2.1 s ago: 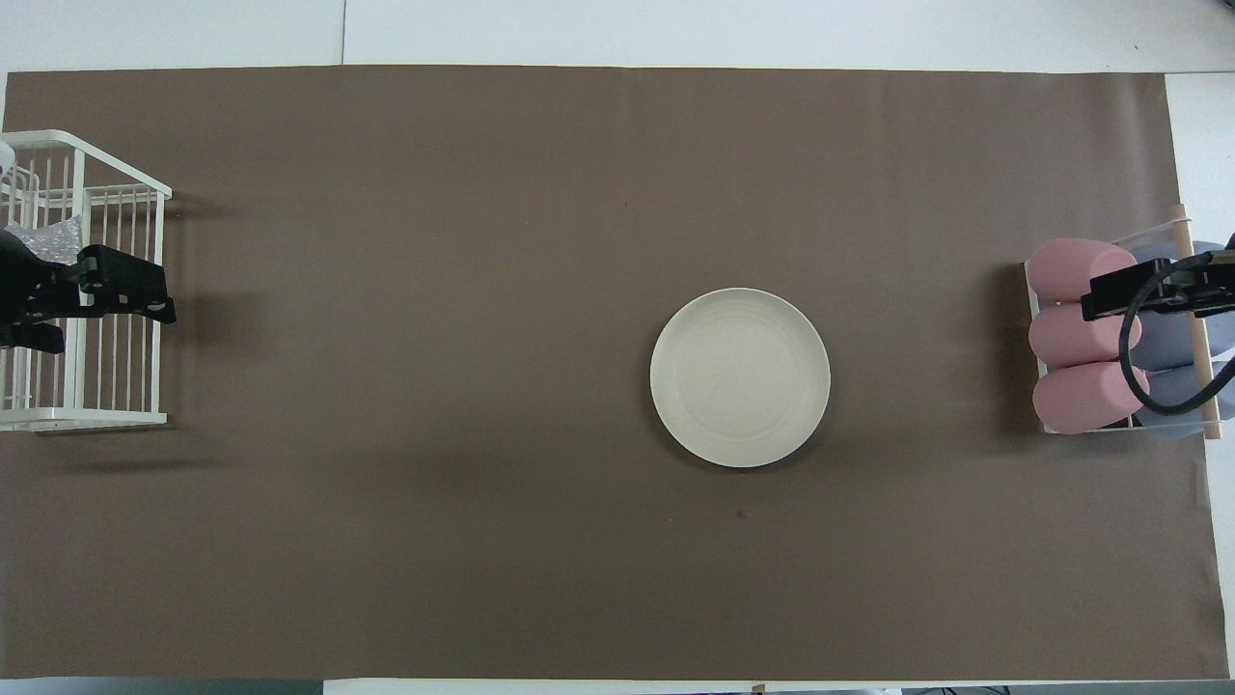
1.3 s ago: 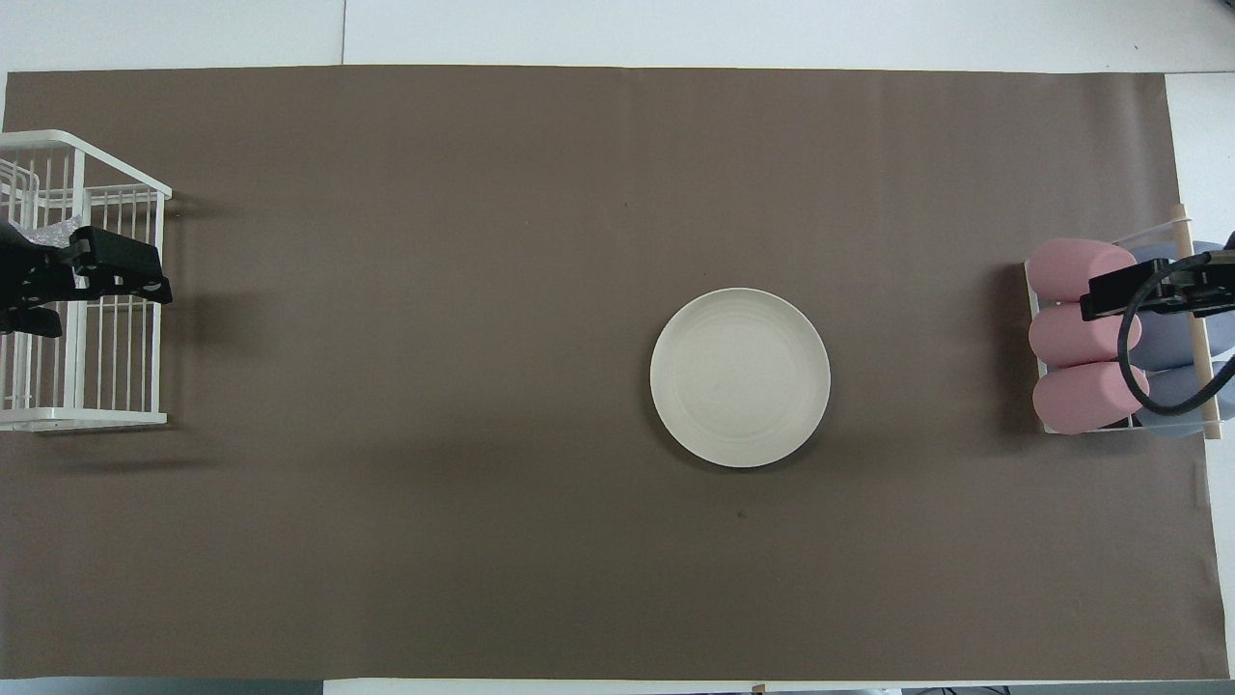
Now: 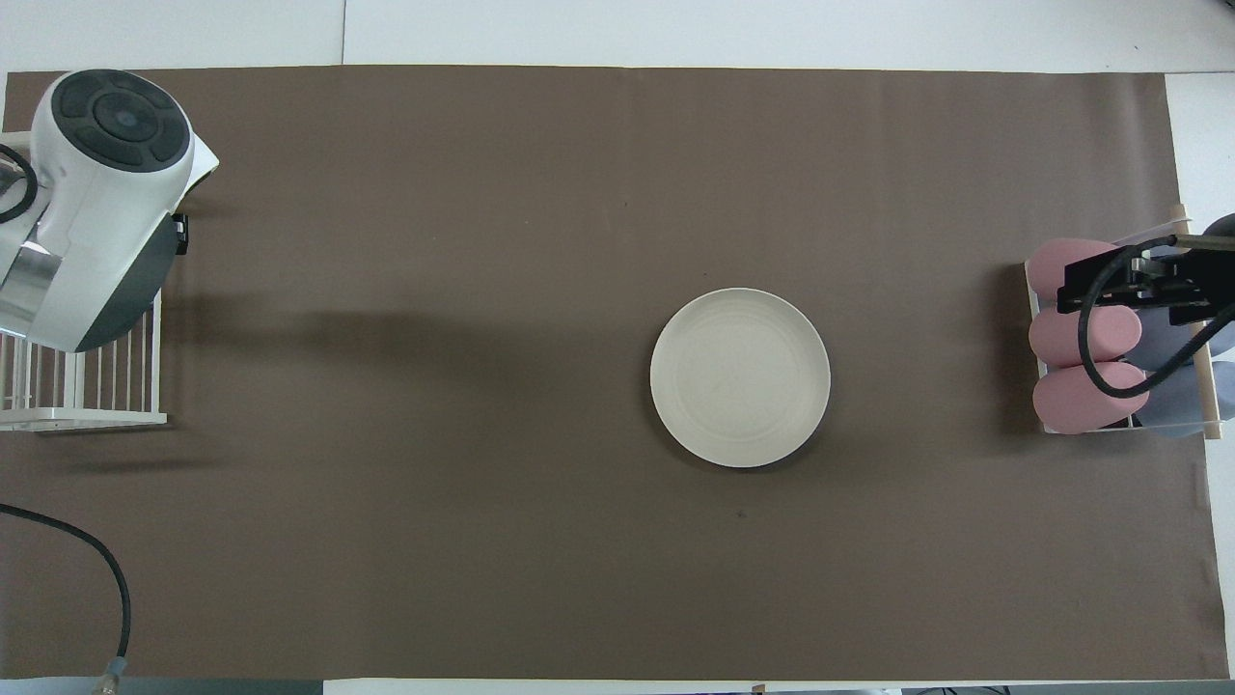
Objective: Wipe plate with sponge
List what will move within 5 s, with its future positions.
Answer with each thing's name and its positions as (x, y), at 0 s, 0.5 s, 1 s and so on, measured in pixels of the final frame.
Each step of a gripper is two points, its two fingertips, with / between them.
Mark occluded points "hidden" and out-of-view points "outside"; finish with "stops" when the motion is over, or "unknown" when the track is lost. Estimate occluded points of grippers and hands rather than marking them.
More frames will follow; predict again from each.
silver mesh sponge: hidden hidden hidden hidden hidden (123, 259) (268, 268) (360, 288) (447, 333) (510, 364) (568, 389)
robot's left gripper: (137, 248)/(26, 241) (118, 242)/(16, 227) (102, 243)/(6, 230) (61, 241)/(42, 239) (52, 227)/(46, 227) (121, 226)/(116, 227) (252, 230)/(248, 232) (341, 252)/(339, 254) (416, 304)/(415, 307) (520, 346)/(520, 349) (545, 365)/(545, 367)
robot's right gripper: (1174, 309)/(1067, 299) (1089, 334)/(987, 294) (1021, 363)/(929, 303) (960, 373)/(883, 298) (846, 362)/(780, 283) (758, 352)/(701, 269) (745, 372)/(686, 293) (746, 375)/(686, 295) (739, 385)/(681, 306) (733, 394)/(675, 314) (729, 400)/(673, 319)

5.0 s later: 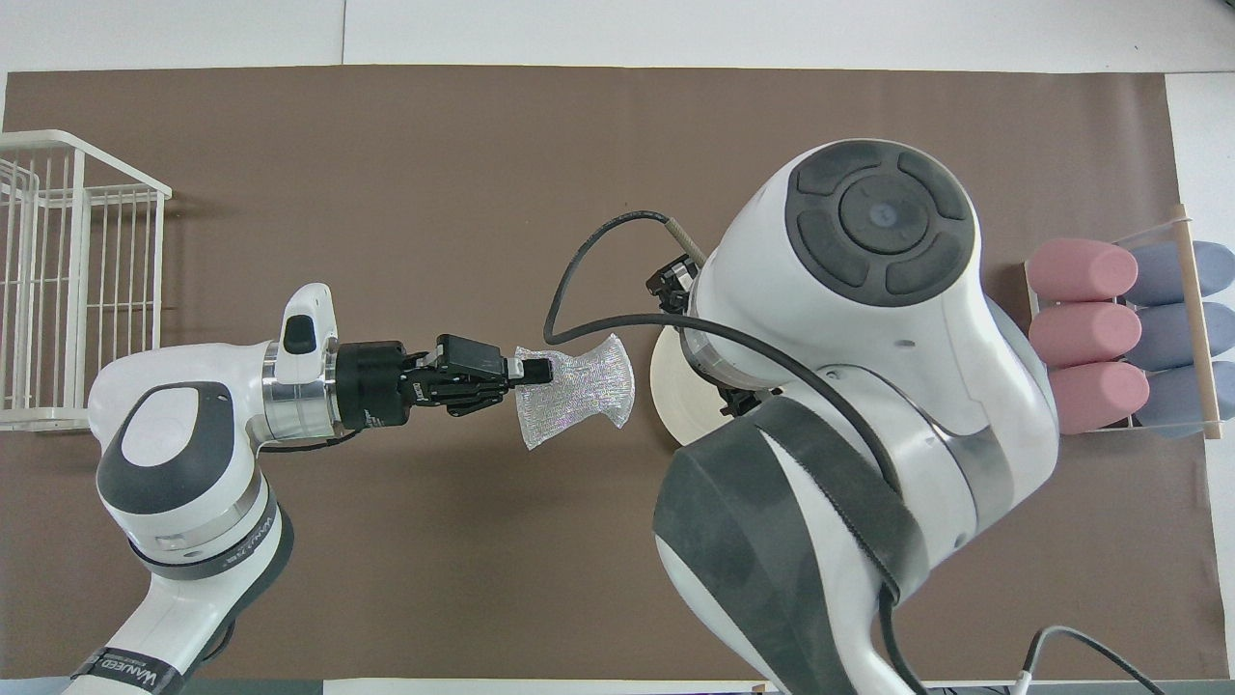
silver mesh sponge: (573, 392) (579, 400) (579, 404) (576, 407) (571, 410) (564, 415) (580, 414) (643, 399) (683, 394) (709, 391) (743, 381)
robot's left gripper: (545, 366)/(545, 368) (552, 370)/(552, 372) (553, 375)/(553, 377) (552, 378)/(552, 380) (552, 380)/(552, 382) (552, 388)/(552, 390) (544, 376)/(542, 399) (537, 373)/(535, 403) (530, 382)/(518, 407) (498, 404)/(470, 418) (452, 386)/(422, 403)
robot's right gripper: (729, 400)/(673, 320) (658, 416)/(613, 333) (639, 440)/(598, 356) (628, 440)/(590, 358) (615, 420)/(593, 376) (598, 404)/(595, 398) (603, 402)/(601, 398) (674, 374)/(672, 371) (706, 385)/(705, 382) (721, 381)/(719, 378) (777, 363)/(775, 360)

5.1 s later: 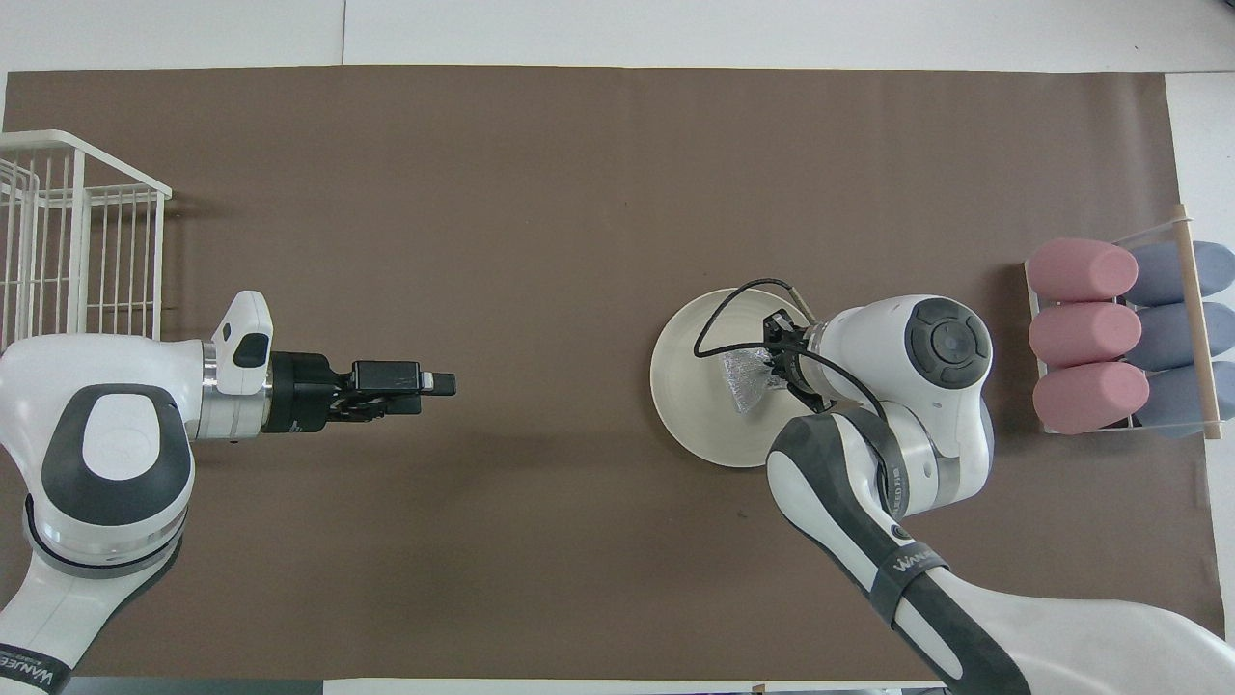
silver mesh sponge: (751, 378) (739, 381) (736, 381) (747, 381) (698, 395) (656, 391) (636, 374) (616, 378) stops
robot's left gripper: (450, 382)/(419, 400) (449, 365)/(415, 391) (449, 362)/(416, 391) (449, 361)/(415, 389) (448, 361)/(414, 389) (445, 367)/(407, 391) (476, 370)/(452, 391) (538, 376)/(523, 396) (591, 378)/(571, 395) (608, 384)/(592, 395) (606, 389)/(604, 390)
robot's right gripper: (774, 364)/(772, 361) (711, 388)/(710, 384) (770, 359)/(768, 356) (774, 359)/(772, 356) (720, 386)/(718, 382) (683, 385)/(681, 382) (665, 368)/(664, 364) (642, 378)/(641, 374) stops

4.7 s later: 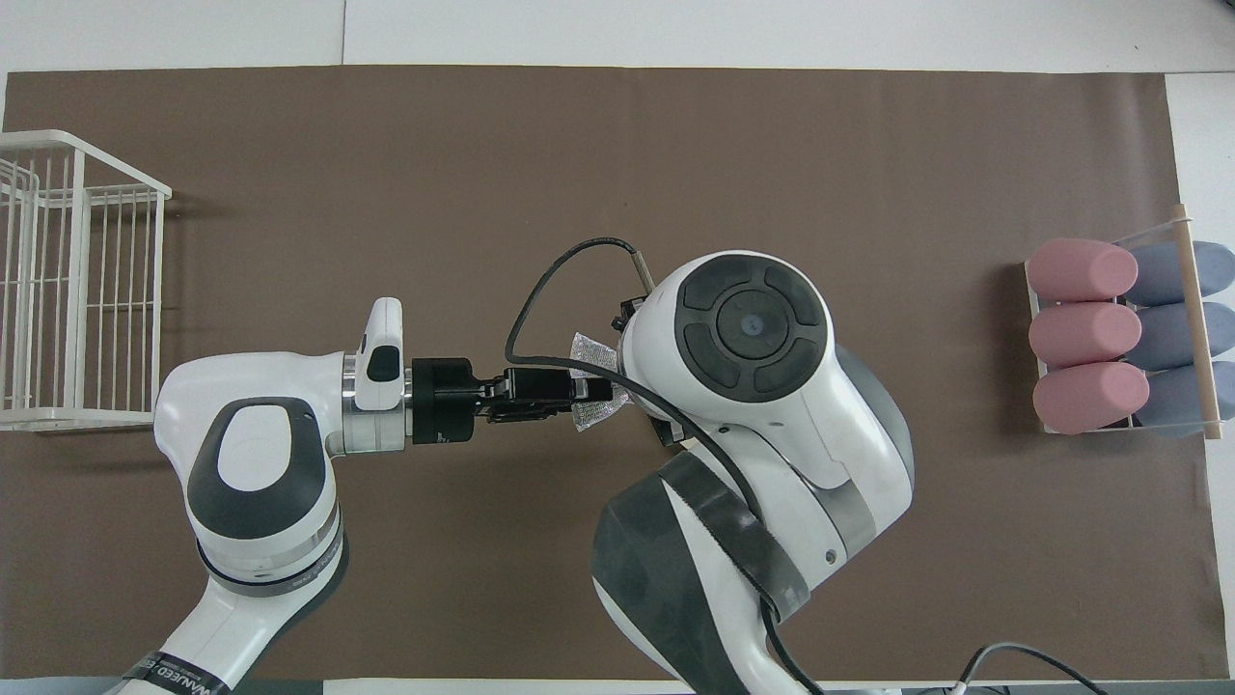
silver mesh sponge: (608, 380) (606, 380) (608, 379) (578, 375) (508, 357) (462, 361) (361, 388) (242, 392) hidden hidden hidden
robot's left gripper: (608, 387)/(601, 392) (606, 389)/(604, 390) (599, 383)/(597, 385) (566, 378)/(564, 380) (506, 361)/(502, 363) (444, 368)/(438, 370) (360, 382)/(353, 382) (232, 374)/(223, 374) (123, 343)/(113, 343) (5, 302)/outside (14, 279)/(6, 276)
robot's right gripper: (644, 377)/(643, 373) (644, 378)/(642, 372) (671, 404)/(639, 340) (823, 387)/(755, 318) (993, 383)/(902, 333) (1055, 372)/(955, 351) (1085, 364)/(986, 356) (1083, 346)/(985, 348) (1103, 334)/(1006, 338) stops

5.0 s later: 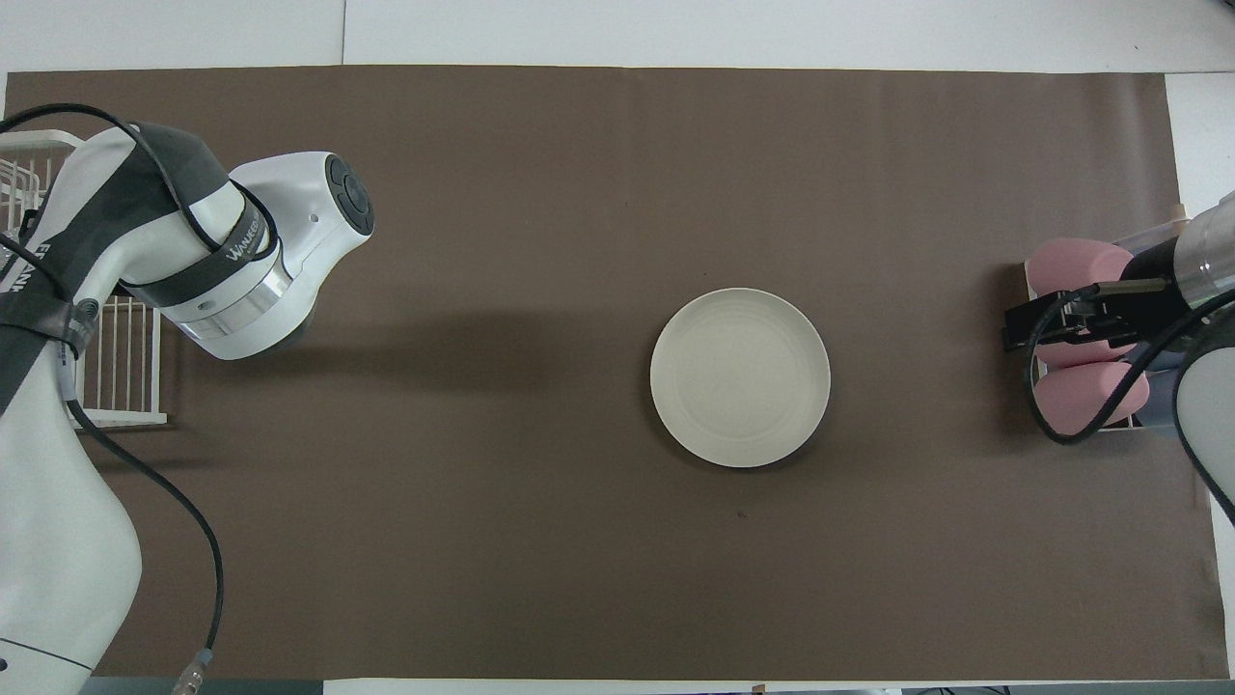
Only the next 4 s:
robot's left gripper: (21, 277)/(13, 274) (21, 272)/(13, 269) (61, 283)/(53, 281) (78, 285)/(43, 275) (113, 289)/(21, 263) (113, 281)/outside (95, 293)/outside (109, 319)/outside (149, 326)/(43, 354)

